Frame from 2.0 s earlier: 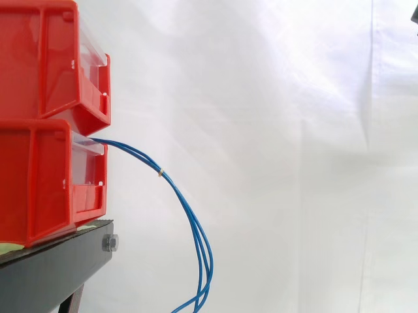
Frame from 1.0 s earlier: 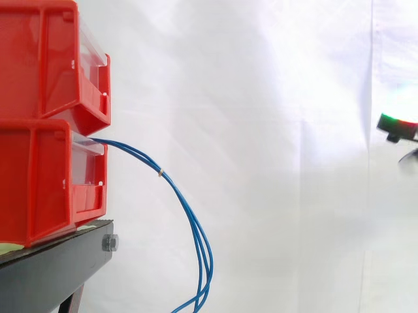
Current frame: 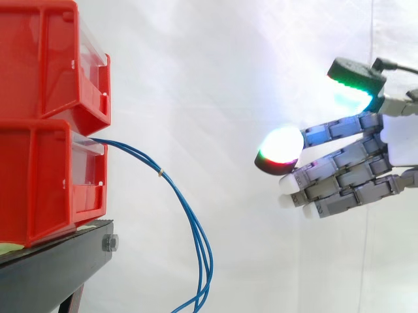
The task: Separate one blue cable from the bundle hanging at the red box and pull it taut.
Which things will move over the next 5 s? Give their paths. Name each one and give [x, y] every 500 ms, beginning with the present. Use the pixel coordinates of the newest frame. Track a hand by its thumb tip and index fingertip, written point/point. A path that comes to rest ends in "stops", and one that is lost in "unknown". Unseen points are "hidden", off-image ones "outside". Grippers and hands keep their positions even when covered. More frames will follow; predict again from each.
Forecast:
five-fingered robot hand: [344, 104]/[280, 141] [300, 143]/[243, 179] [265, 170]/[211, 204] [249, 187]/[191, 221] [228, 198]/[168, 231] [225, 185]/[158, 228] [232, 166]/[159, 205] [232, 171]/[156, 205] [226, 172]/[152, 202] [220, 170]/[149, 197] [217, 174]/[148, 199]

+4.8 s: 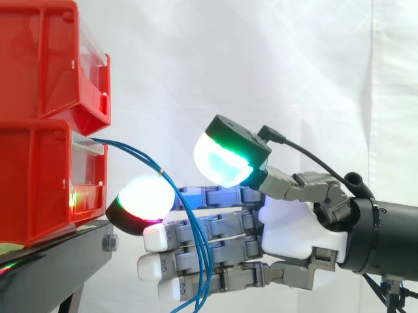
blue cable with yellow band: [185, 203] [185, 203] [185, 203] [186, 202] [190, 201] [199, 196] [209, 188] [216, 183] [221, 181] stops
plain blue cable: [185, 207] [185, 207] [185, 207] [187, 206] [191, 204] [199, 199] [209, 192] [216, 188] [222, 186] stops
plain blue cable: [184, 203] [184, 203] [184, 203] [185, 203] [188, 201] [196, 196] [205, 188] [212, 183] [217, 182] stops
five-fingered robot hand: [216, 170]/[147, 194] [219, 181]/[150, 206] [222, 192]/[153, 218] [222, 195]/[161, 218] [221, 187]/[167, 207] [222, 173]/[171, 195] [223, 155]/[176, 182] [222, 157]/[180, 174] [230, 164]/[188, 176] [229, 164]/[195, 177] [233, 174]/[196, 180]

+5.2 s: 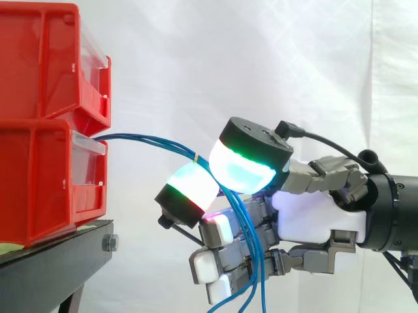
blue cable with yellow band: [222, 182] [222, 182] [221, 183] [221, 183] [219, 185] [220, 184] [223, 181] [229, 177] stops
plain blue cable: [218, 183] [218, 183] [219, 183] [219, 183] [216, 186] [216, 187] [215, 188] [205, 192] [202, 192] stops
five-fingered robot hand: [234, 177]/[197, 182] [237, 181]/[199, 184] [231, 169]/[199, 185] [230, 166]/[200, 188] [232, 165]/[200, 193] [235, 172]/[202, 195] [239, 181]/[205, 193] [243, 169]/[211, 189] [239, 165]/[213, 189] [237, 164]/[213, 190] [234, 160]/[213, 191]

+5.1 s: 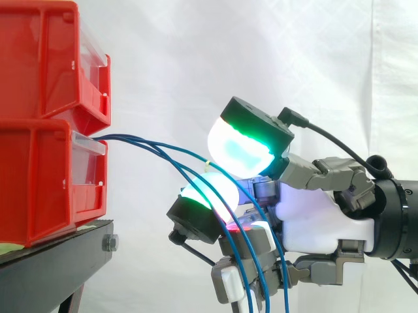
blue cable with yellow band: [231, 178] [235, 183] [234, 183] [247, 174] [259, 163] [272, 151] [267, 159] stops
plain blue cable: [214, 188] [214, 189] [214, 189] [201, 194] [190, 198] [179, 201] stops
plain blue cable: [201, 192] [201, 194] [201, 194] [193, 197] [185, 200] [176, 203] stops
five-fingered robot hand: [234, 159]/[214, 191] [231, 166]/[213, 190] [232, 166]/[213, 190] [251, 161]/[234, 185] [272, 153]/[255, 177] [292, 144]/[277, 170] [292, 153]/[277, 178] stops

